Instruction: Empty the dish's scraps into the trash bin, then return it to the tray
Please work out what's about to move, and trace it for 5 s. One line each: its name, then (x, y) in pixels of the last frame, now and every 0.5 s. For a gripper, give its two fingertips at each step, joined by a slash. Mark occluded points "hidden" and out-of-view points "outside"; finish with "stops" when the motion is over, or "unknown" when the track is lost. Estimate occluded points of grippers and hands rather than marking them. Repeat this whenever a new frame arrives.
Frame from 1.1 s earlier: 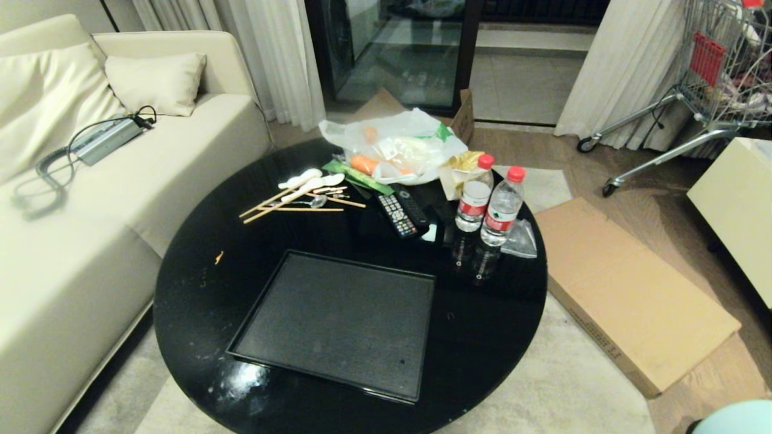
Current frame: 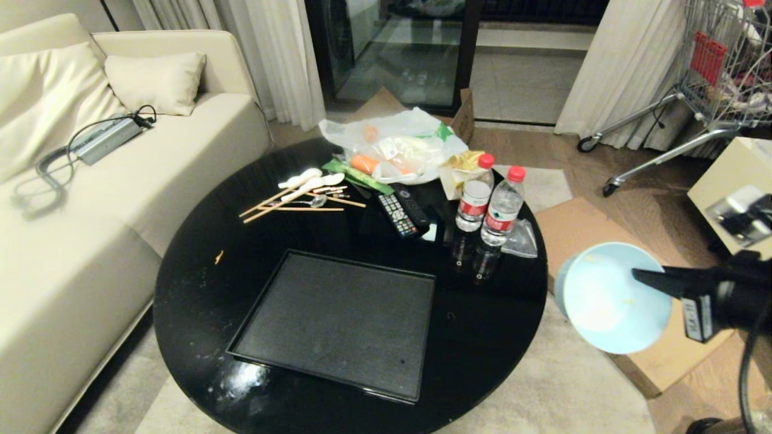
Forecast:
light blue bowl: (615, 298) (525, 306) (440, 314) (398, 320) (369, 324) (362, 319) stops
robot's right gripper: (632, 271)/(633, 270) (507, 272)/(508, 271) (465, 307)/(467, 306) (422, 320)/(424, 320) (398, 322)/(399, 323) (384, 317)/(396, 318) (373, 314)/(408, 317) (371, 297)/(418, 301) (405, 295)/(448, 296) (481, 298)/(482, 298) (587, 298)/(589, 298)

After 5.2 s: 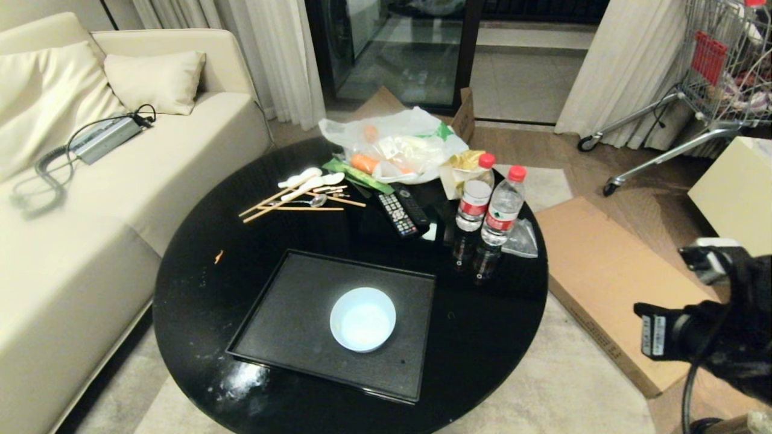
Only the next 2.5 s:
robot's right gripper: (633, 307)/(635, 307) (738, 374)/(740, 374) outside outside stops

